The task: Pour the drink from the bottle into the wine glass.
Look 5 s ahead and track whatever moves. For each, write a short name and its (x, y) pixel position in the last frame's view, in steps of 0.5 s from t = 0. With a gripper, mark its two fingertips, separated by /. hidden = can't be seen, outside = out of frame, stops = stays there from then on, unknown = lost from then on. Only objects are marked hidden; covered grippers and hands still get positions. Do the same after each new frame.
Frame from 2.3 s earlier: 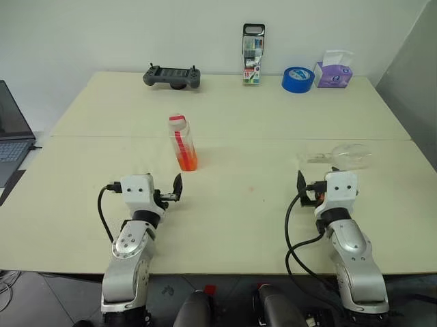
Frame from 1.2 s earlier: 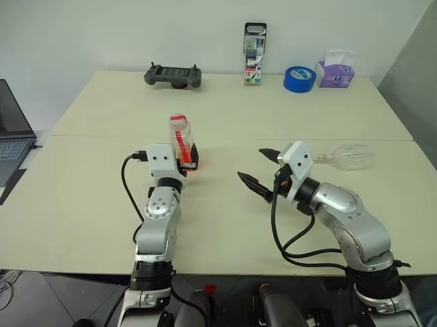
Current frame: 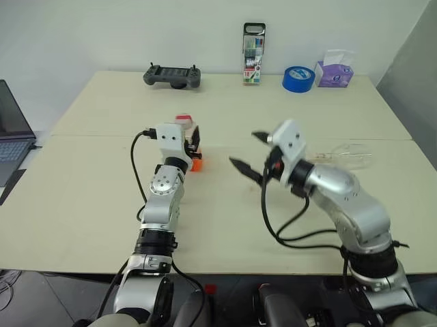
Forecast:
clear bottle with orange drink: (189, 144) (235, 162) (247, 167) (254, 167) (253, 169) (250, 171) (248, 170) (248, 169) (247, 167) (245, 162) (248, 160)
bottle cap with red stripe: (184, 121) (237, 138) (250, 143) (257, 143) (256, 144) (252, 146) (251, 145) (251, 145) (250, 142) (247, 136) (249, 134)
left gripper: (175, 126)/(197, 125) (227, 142)/(246, 155) (240, 148)/(259, 163) (247, 148)/(267, 163) (246, 149)/(268, 163) (244, 150)/(264, 165) (242, 150)/(261, 165) (241, 150)/(260, 164) (240, 147)/(259, 161) (240, 142)/(260, 155) (242, 141)/(264, 154)
right gripper: (229, 158)/(251, 133) (229, 141)/(256, 121) (234, 146)/(257, 132) (243, 149)/(261, 134) (237, 146)/(254, 124) (238, 144)/(262, 127) (238, 148)/(264, 135) (237, 150)/(262, 139) (237, 147)/(257, 137) (239, 144)/(252, 128) (236, 146)/(242, 121)

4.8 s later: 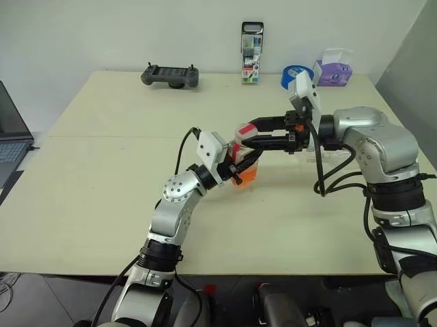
clear bottle with orange drink: (245, 158) (251, 164) (257, 173) (260, 173) (264, 171) stops
bottle cap with red stripe: (247, 131) (253, 139) (263, 149) (265, 148) (269, 145) (269, 146) (271, 148) (272, 148) (274, 148) (275, 147) (277, 143)
left gripper: (242, 138)/(264, 149) (245, 146)/(265, 161) (251, 154)/(271, 170) (255, 153)/(276, 168) (261, 151)/(281, 165) (262, 151)/(284, 165) (263, 153)/(284, 168) (265, 154)/(286, 169) (266, 154)/(287, 168) stops
right gripper: (241, 142)/(249, 122) (232, 149)/(240, 120) (237, 143)/(263, 123) (248, 144)/(272, 136) (253, 146)/(271, 136) (253, 153)/(261, 134) (249, 152)/(264, 123) (246, 144)/(273, 124) (251, 140)/(281, 125) (256, 143)/(283, 128) (259, 139)/(274, 131)

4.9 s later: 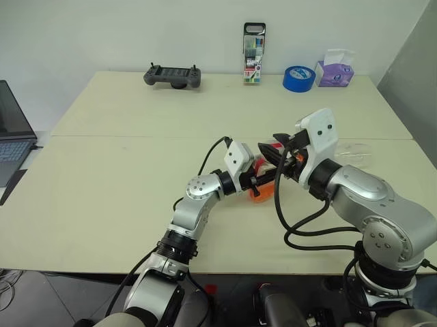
clear bottle with orange drink: (267, 172) (267, 170) (262, 172) (254, 158) (192, 134) (154, 134) (150, 140) (150, 140) (149, 141) (145, 143) (145, 143)
bottle cap with red stripe: (275, 147) (285, 128) (343, 169) (343, 197) hidden (352, 200) (348, 198) (348, 198) (348, 198) hidden hidden
left gripper: (266, 153)/(289, 166) (266, 150)/(287, 163) (259, 151)/(281, 164) (251, 137)/(273, 148) (183, 118)/(204, 119) (139, 117)/(162, 116) (134, 131)/(166, 130) (136, 143)/(167, 144) (167, 159)/(195, 166) (239, 170)/(261, 191) (234, 160)/(257, 178)
right gripper: (258, 143)/(272, 135) (264, 123)/(279, 114) (330, 159)/(350, 157) (324, 178)/(354, 174) (239, 187)/(259, 165) (194, 155)/(217, 138) (197, 163)/(218, 145) (203, 163)/(224, 146) (238, 157)/(257, 149) (313, 137)/(329, 155) (316, 148)/(328, 167)

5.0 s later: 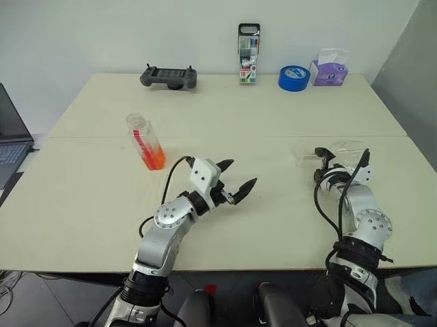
clear bottle with orange drink: (145, 143) (145, 143) (142, 144) (151, 140) (151, 140) (151, 140) (151, 140) (149, 141) (153, 140) (155, 139) (159, 137)
clear wine glass: (331, 154) (331, 153) (298, 105) (227, 127) (247, 141) (249, 142) (251, 143) (250, 143) (255, 142) (257, 142) (259, 142)
left gripper: (234, 160)/(257, 178) (235, 159)/(259, 176) (218, 160)/(243, 176) (177, 178)/(204, 192) (176, 178)/(203, 192) (190, 174)/(216, 188) (201, 169)/(227, 182) (158, 148)/(189, 152) (140, 140)/(171, 140) (139, 130)/(169, 129) (145, 125)/(169, 125)
right gripper: (316, 148)/(328, 167) (315, 145)/(323, 158) (276, 114)/(286, 120) (220, 140)/(231, 137) (239, 153)/(252, 149) (240, 168)/(257, 156) (250, 187)/(268, 167) (273, 161)/(285, 124) (271, 160)/(277, 120) (269, 161)/(275, 120) (264, 154)/(273, 114)

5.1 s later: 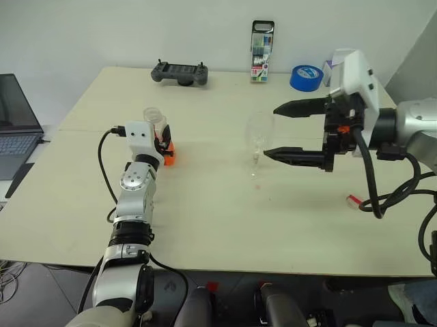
clear bottle with orange drink: (160, 137) (184, 107) (210, 83) (217, 88) (225, 93) (228, 93) (230, 91) (231, 91) (231, 91) (231, 89) (231, 87)
left gripper: (147, 125)/(169, 124) (181, 101)/(193, 91) (218, 85)/(219, 65) (227, 92)/(230, 74) (236, 100)/(241, 83) (241, 99)/(246, 82) (243, 99)/(249, 82) (244, 99)/(250, 82) (244, 99)/(250, 82) (244, 98)/(250, 80) (244, 95)/(250, 77)
right gripper: (263, 152)/(273, 112) (271, 153)/(292, 125) (280, 157)/(311, 141) (289, 167)/(320, 152) (298, 177)/(330, 163) (290, 166)/(322, 150) (278, 148)/(308, 128) (287, 144)/(318, 128) (290, 140)/(322, 124) (290, 140)/(321, 124) (287, 141)/(318, 125)

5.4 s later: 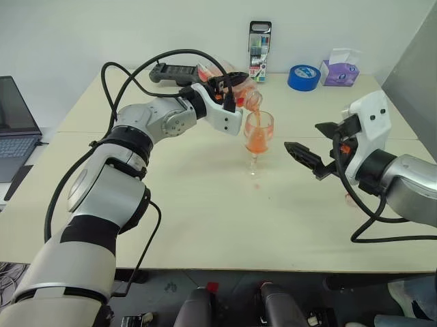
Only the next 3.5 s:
clear bottle with orange drink: (230, 84) (231, 80) (227, 81) (191, 98) (144, 123) (146, 139) (147, 138) (149, 137)
left gripper: (244, 93)/(249, 74) (245, 89)/(251, 71) (238, 84)/(239, 66) (193, 92)/(198, 80) (130, 110)/(152, 108) (132, 137)/(163, 136) (131, 145)/(163, 145) (145, 102)/(179, 113)
right gripper: (284, 142)/(315, 125) (283, 142)/(314, 124) (278, 134)/(308, 115) (241, 123)/(268, 102) (186, 125)/(209, 100) (186, 134)/(208, 107) (186, 134)/(207, 106) (217, 115)/(237, 83)

